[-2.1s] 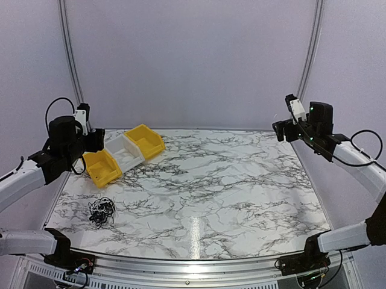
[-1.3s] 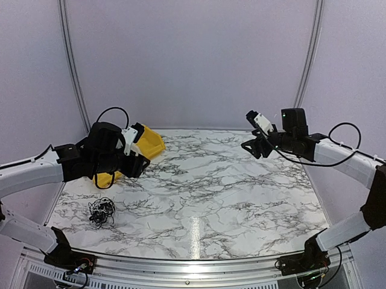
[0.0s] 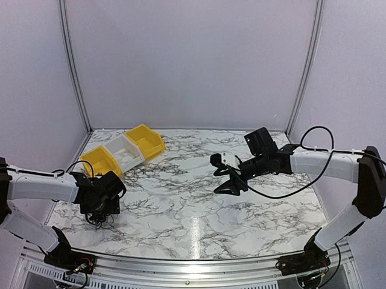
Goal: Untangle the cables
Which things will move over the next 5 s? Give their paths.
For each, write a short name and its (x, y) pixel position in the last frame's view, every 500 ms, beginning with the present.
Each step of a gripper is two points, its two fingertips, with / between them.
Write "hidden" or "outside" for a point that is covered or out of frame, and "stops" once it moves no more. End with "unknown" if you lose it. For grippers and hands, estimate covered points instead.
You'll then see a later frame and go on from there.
tangled cable bundle: (101, 212) (120, 214) (163, 216) (165, 213) (166, 211) (167, 211) (170, 209) (175, 200) (177, 198) (177, 198) (180, 196)
thin black cable: (101, 212) (120, 214) (163, 216) (165, 213) (166, 210) (167, 209) (169, 205) (175, 195) (177, 193) (177, 193) (175, 178)
robot's left gripper: (90, 206)/(114, 206) (124, 206)/(143, 208) (173, 198)/(191, 207) (141, 191)/(160, 196) (141, 195)/(154, 196) (159, 197)/(162, 198) (166, 185)/(167, 185) (176, 168)/(176, 168) (177, 171)/(177, 171) (158, 175)/(169, 177) (161, 183)/(174, 188)
robot's right gripper: (215, 192)/(215, 175) (215, 191)/(215, 175) (216, 191)/(216, 175) (196, 185)/(196, 175) (181, 203)/(180, 195) (182, 202)/(181, 195) (180, 200)/(182, 189) (177, 187)/(179, 176) (177, 177)/(178, 174) (177, 176)/(177, 176) (170, 161)/(170, 161)

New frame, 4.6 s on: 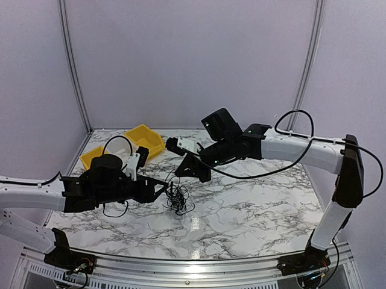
thin black cable: (177, 192) (174, 172) (173, 145) (182, 98) (188, 127) (193, 183) (194, 182) (194, 180) (191, 161) (146, 126) (110, 133)
robot's left gripper: (157, 182)/(168, 185) (165, 180)/(178, 185) (179, 184)/(186, 186) (174, 194)/(180, 195) (166, 177)/(177, 179) (160, 161)/(173, 167) (188, 155)/(196, 160) (188, 149)/(193, 152) (189, 147)/(189, 148) (135, 71)/(135, 71) (79, 99)/(80, 99)
robot's right gripper: (176, 175)/(176, 174) (170, 163)/(170, 163) (164, 119)/(164, 118) (191, 41)/(191, 40) (192, 90)/(192, 90) (199, 156)/(199, 156) (200, 148)/(201, 148) (200, 149)/(200, 149) (200, 152)/(201, 147) (201, 156)/(202, 147) (200, 160)/(201, 150)

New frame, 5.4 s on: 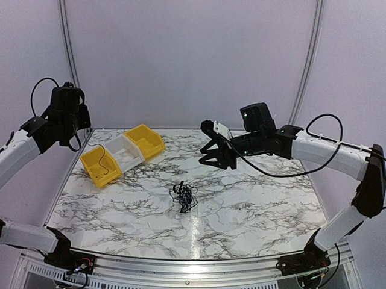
thin black cable: (96, 151) (96, 153) (95, 156) (98, 162) (104, 170) stops
robot's left gripper: (78, 115)/(78, 115) (77, 131)/(78, 131) (78, 125)/(79, 125) (85, 139)/(85, 139) (98, 161)/(98, 161) (89, 156)/(99, 155) (97, 134)/(107, 133) (148, 158)/(158, 160) (160, 186)/(171, 187) (160, 185)/(170, 185) (170, 183)/(180, 184)
robot's right gripper: (200, 161)/(201, 152) (200, 163)/(201, 153) (199, 166)/(200, 157) (197, 172)/(198, 163) (195, 178)/(196, 169) (194, 182)/(195, 173) (193, 186)/(194, 179) (191, 187)/(192, 182) (192, 189)/(194, 183) (192, 187)/(192, 186) (189, 176)/(190, 176)

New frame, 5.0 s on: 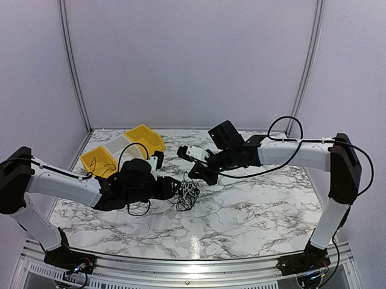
tangled cable bundle: (186, 194) (184, 196) (202, 184) (174, 172) (189, 207) (194, 215) (194, 216) (194, 216) (190, 212) (183, 204) (175, 197)
robot's left gripper: (170, 183)/(180, 184) (182, 182)/(191, 181) (190, 189)/(191, 189) (177, 198)/(182, 197) (148, 187)/(158, 187) (163, 157)/(176, 164) (174, 166)/(181, 173) (174, 165)/(174, 166) (141, 151)/(142, 151) (121, 120)/(122, 120) (94, 66)/(95, 66)
robot's right gripper: (189, 176)/(190, 176) (188, 176)/(188, 176) (184, 118)/(184, 118) (193, 98)/(193, 98) (194, 157)/(194, 157) (184, 173)/(184, 173) (185, 170)/(185, 170) (186, 181)/(187, 171) (185, 201)/(186, 196) (183, 204)/(183, 203) (183, 208)/(184, 205)

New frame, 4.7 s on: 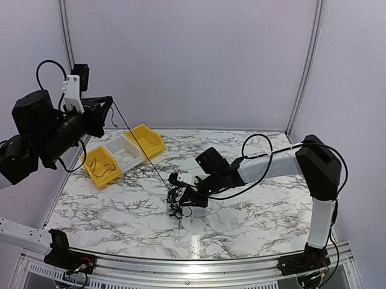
tangled cable bundle: (177, 200) (173, 195) (171, 191) (171, 189) (173, 190) (177, 190) (181, 191) stops
robot's left gripper: (110, 99)/(111, 99) (102, 69)/(102, 69) (117, 159)/(117, 159) (112, 188)/(119, 188) (104, 174)/(121, 172) (149, 180)/(163, 178) (170, 166)/(181, 159) (181, 166)/(187, 162) (181, 167)/(187, 163) (185, 165)/(186, 165) (179, 169)/(179, 169)
robot's right gripper: (181, 204)/(182, 201) (186, 205)/(187, 203) (205, 176)/(207, 167) (174, 197)/(176, 180) (180, 196)/(181, 190) (193, 206)/(192, 197) (202, 193)/(203, 182) (202, 192)/(204, 179) (189, 186)/(195, 169) (185, 192)/(191, 174) (183, 195)/(186, 185)

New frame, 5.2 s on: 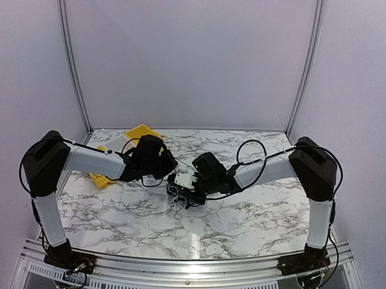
tangled cable bundle: (180, 193) (174, 175) (177, 182) (189, 200) (191, 202) (190, 198) (203, 183) (210, 189) (208, 195) (201, 194) (188, 190)
robot's left gripper: (176, 163)/(176, 163) (157, 137)/(157, 136) (142, 142)/(143, 142) (153, 196)/(154, 196) (156, 194)/(156, 194) (153, 195)/(153, 195) (139, 182)/(146, 180) (149, 169)/(160, 171) (184, 182)/(193, 188) (194, 182)/(194, 182) (180, 179)/(181, 179)
robot's right gripper: (183, 194)/(184, 192) (182, 185)/(182, 184) (188, 178)/(189, 177) (223, 202)/(224, 189) (185, 196)/(188, 181) (183, 200)/(183, 199) (196, 168)/(196, 168) (204, 186)/(204, 183) (201, 192)/(201, 188) (201, 194)/(201, 187) (199, 208)/(200, 199)

